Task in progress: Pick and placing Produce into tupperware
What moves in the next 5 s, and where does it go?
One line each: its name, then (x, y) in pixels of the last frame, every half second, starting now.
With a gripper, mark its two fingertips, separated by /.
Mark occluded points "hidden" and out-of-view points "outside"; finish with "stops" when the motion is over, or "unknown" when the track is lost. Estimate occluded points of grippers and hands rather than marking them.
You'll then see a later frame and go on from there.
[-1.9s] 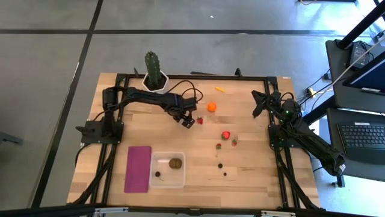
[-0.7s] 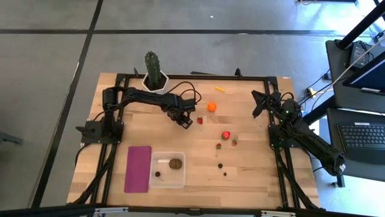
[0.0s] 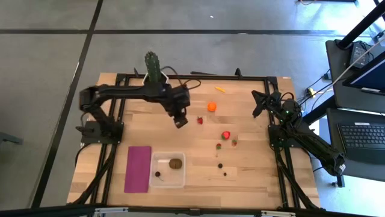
robot's left gripper: (183, 119)/(184, 121) (167, 137)/(167, 141) (163, 154)/(162, 158) (164, 163)/(163, 168) (165, 163)/(164, 169) (165, 151)/(164, 159) (174, 137)/(172, 146) (169, 124)/(168, 131) (167, 113)/(169, 119) (166, 103)/(169, 108) (165, 98)/(168, 104)
robot's right gripper: (252, 92)/(253, 91) (252, 92)/(253, 91) (251, 92)/(252, 92) (251, 92)/(252, 92) (251, 92)/(252, 92) (253, 90)/(253, 90) (262, 90)/(262, 89) (262, 103)/(263, 102) (250, 106)/(251, 105) (224, 108)/(225, 107) (212, 107)/(212, 105)

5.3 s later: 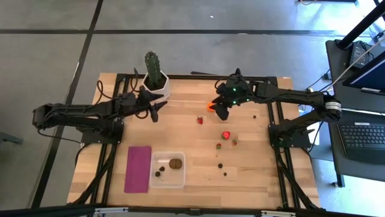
robot's right gripper: (209, 108)/(212, 103) (209, 114)/(211, 103) (202, 108)/(206, 98) (199, 118)/(205, 109) (198, 119)/(204, 111) (197, 121)/(203, 113) (196, 124)/(202, 116) (197, 126)/(202, 120) (199, 125)/(202, 121) (184, 123)/(185, 119) (167, 144)/(167, 138)

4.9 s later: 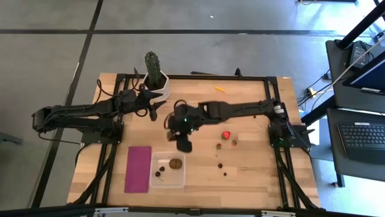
robot's right gripper: (169, 140)/(169, 135) (168, 157)/(167, 152) (173, 170)/(172, 165) (176, 176)/(175, 172) (176, 178)/(174, 169) (179, 165)/(179, 154) (210, 165)/(210, 154) (218, 168)/(219, 158) (220, 172)/(221, 162) (221, 168)/(222, 163) (198, 165)/(199, 160)

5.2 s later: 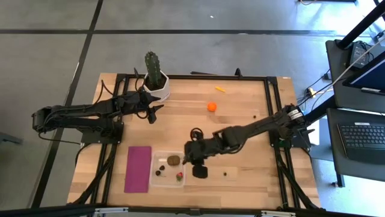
robot's right gripper: (185, 161)/(185, 156) (173, 165)/(172, 160) (175, 166)/(175, 161) (176, 167)/(176, 162) (177, 168)/(177, 158) (203, 166)/(203, 154) (215, 179)/(218, 168) (224, 176)/(228, 166) (224, 173)/(227, 164) (220, 178)/(224, 168) (222, 179)/(225, 171)

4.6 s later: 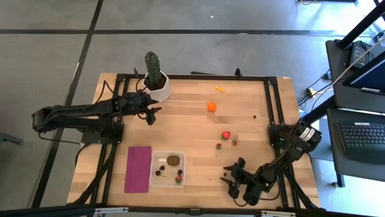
small blueberry: (225, 174) (225, 174) (225, 174) (225, 174) (218, 168) (193, 145) hidden hidden hidden (180, 159) (180, 159)
robot's right gripper: (220, 177)/(223, 168) (223, 179)/(225, 171) (224, 180)/(226, 173) (225, 177)/(226, 174) (217, 169)/(217, 167) (185, 148)/(186, 146) (177, 163)/(177, 161) (176, 166)/(176, 160) (175, 166)/(175, 155) (198, 151)/(200, 139) (213, 157)/(215, 146)

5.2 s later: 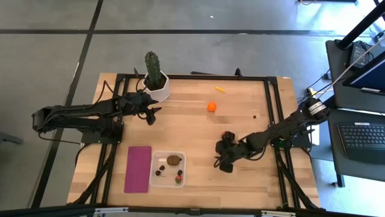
robot's right gripper: (215, 158)/(217, 148) (216, 155)/(216, 147) (215, 154)/(215, 147) (215, 151)/(215, 149) (211, 149)/(211, 149) (176, 142)/(176, 141) (163, 160)/(163, 160) (166, 164)/(166, 164) (166, 165)/(166, 164) (165, 163)/(164, 157) (189, 146)/(189, 135)

